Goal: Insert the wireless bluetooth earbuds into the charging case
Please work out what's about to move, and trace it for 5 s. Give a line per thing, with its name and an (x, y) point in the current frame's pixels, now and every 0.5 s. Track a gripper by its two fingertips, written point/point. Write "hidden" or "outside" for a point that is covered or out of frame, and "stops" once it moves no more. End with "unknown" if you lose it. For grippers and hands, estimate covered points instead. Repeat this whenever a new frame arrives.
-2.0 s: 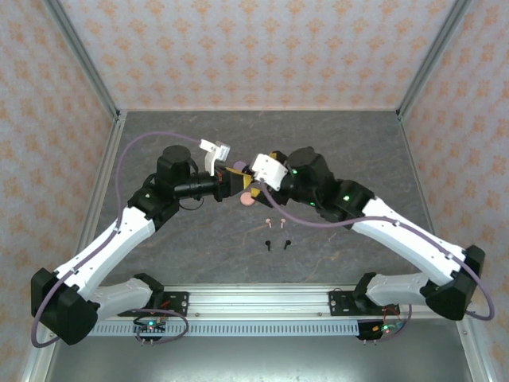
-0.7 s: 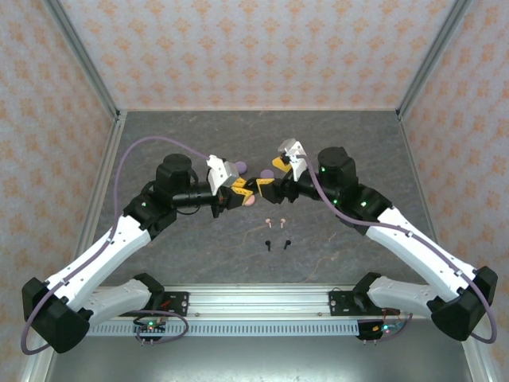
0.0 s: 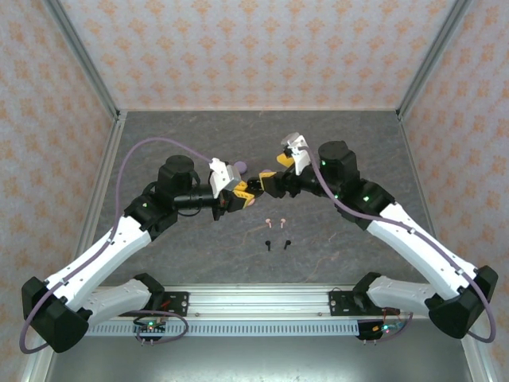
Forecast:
black charging case: (254, 187) (246, 193) (240, 198) (237, 202) (237, 204) (237, 204) (236, 203) (239, 199) (243, 195) (248, 191) (250, 190)
robot's left gripper: (251, 191)/(252, 195) (240, 199)/(241, 202) (237, 205)/(239, 208) (234, 208)/(235, 212) (234, 209)/(235, 213) (234, 209)/(235, 212) (233, 208)/(234, 212) (234, 207)/(235, 211) (240, 198)/(242, 202) (246, 196)/(248, 199) (248, 194)/(250, 197)
robot's right gripper: (261, 175)/(278, 160) (274, 186)/(287, 181) (266, 234)/(278, 231) (262, 244)/(273, 242) (263, 243)/(271, 241) (264, 243)/(271, 241) (267, 242)/(272, 240) (272, 208)/(278, 207) (273, 181)/(279, 179) (262, 170)/(267, 167) (250, 179)/(254, 175)

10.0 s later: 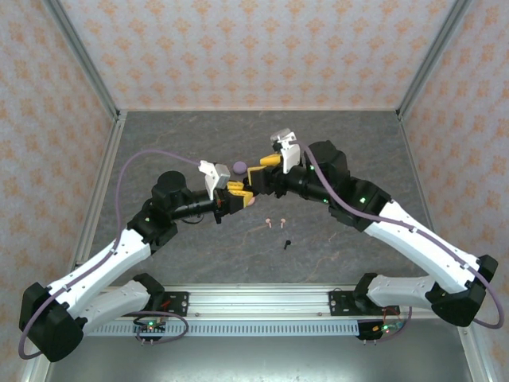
black charging case: (251, 186) (246, 181) (242, 180) (242, 180) (242, 180) (243, 181) (242, 181) (246, 180) (249, 179) stops
robot's left gripper: (250, 190)/(251, 193) (244, 186)/(245, 189) (240, 185)/(242, 189) (240, 185)/(242, 189) (240, 186)/(242, 189) (240, 186)/(242, 190) (240, 187)/(242, 190) (244, 185)/(246, 188) (247, 184)/(249, 188) stops
robot's right gripper: (249, 171)/(261, 162) (279, 169)/(293, 167) (285, 212)/(299, 212) (283, 235)/(296, 236) (282, 241)/(292, 241) (285, 242)/(291, 242) (285, 233)/(290, 233) (280, 182)/(285, 181) (265, 166)/(270, 165) (256, 170)/(260, 168) (253, 173)/(257, 171)

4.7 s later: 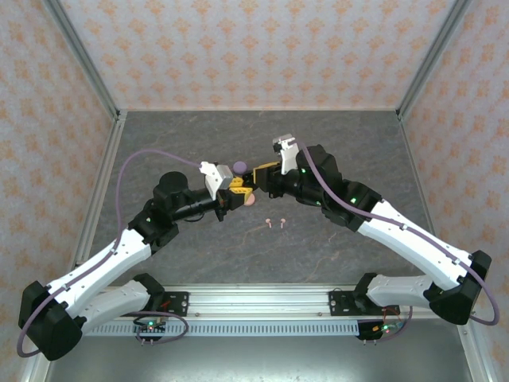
black charging case: (251, 180) (251, 180) (251, 180) (251, 180) (252, 180) (252, 181) (252, 185) (251, 185) (255, 180) (225, 176) (224, 184)
robot's left gripper: (249, 185)/(251, 188) (249, 185)/(250, 189) (249, 185)/(250, 189) (249, 185)/(251, 188) (250, 185)/(252, 188) (251, 186)/(252, 190) (251, 187)/(252, 190) (250, 186)/(251, 189) (252, 183)/(255, 185) (224, 179)/(227, 179) (224, 197)/(226, 196)
robot's right gripper: (255, 171)/(260, 169) (253, 173)/(258, 171) (252, 176)/(258, 173) (257, 173)/(271, 166) (256, 178)/(270, 172) (250, 179)/(258, 174) (254, 179)/(261, 173) (258, 182)/(267, 175) (275, 172)/(293, 165) (283, 173)/(304, 169) (282, 174)/(304, 170)

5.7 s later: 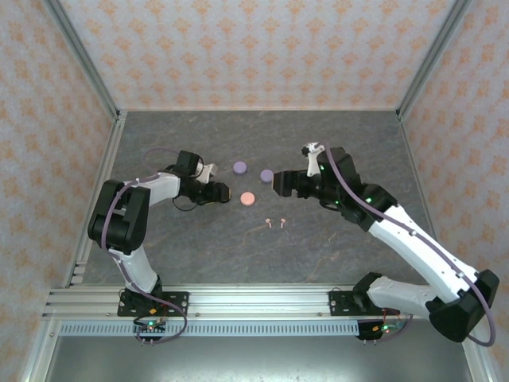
pink charging case: (247, 199) (247, 199) (247, 199) (247, 202) (244, 209) hidden hidden hidden hidden (225, 224) (229, 213)
robot's left gripper: (217, 199)/(228, 197) (195, 181)/(213, 179) (178, 182)/(202, 180) (179, 185)/(202, 181) (179, 185)/(203, 182) (179, 186)/(204, 182) (179, 186)/(204, 182) (178, 185)/(204, 181) (165, 182)/(190, 175) (156, 188)/(179, 176) (157, 188)/(179, 176)
robot's right gripper: (276, 178)/(300, 175) (258, 190)/(276, 186) (232, 190)/(245, 185) (232, 198)/(245, 193) (235, 210)/(248, 204) (232, 218)/(245, 212) (227, 227)/(239, 221) (220, 235)/(232, 228) (219, 223)/(234, 209) (216, 227)/(231, 211) (217, 228)/(229, 215)

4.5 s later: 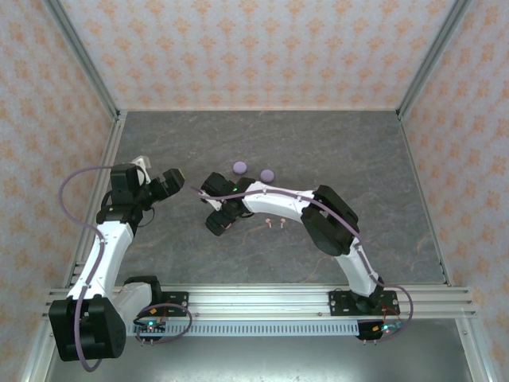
pink charging case: (225, 224) (229, 213) (234, 202) (236, 196) hidden hidden hidden hidden (245, 183) (243, 186) (243, 189)
robot's left gripper: (156, 188)/(179, 176) (157, 188)/(179, 176) (159, 188)/(181, 176) (189, 174)/(204, 170) (224, 176)/(234, 180) (241, 183)/(248, 186) (246, 186)/(250, 188) (246, 188)/(248, 190) (242, 185)/(244, 188) (240, 188)/(242, 192) (240, 189)/(242, 193)
robot's right gripper: (216, 227)/(231, 211) (217, 228)/(229, 215) (225, 224)/(234, 214) (241, 188)/(250, 175) (246, 188)/(253, 172) (244, 191)/(250, 174) (244, 192)/(250, 175) (244, 197)/(253, 172) (259, 196)/(273, 169) (256, 194)/(269, 172) (252, 182)/(264, 162)

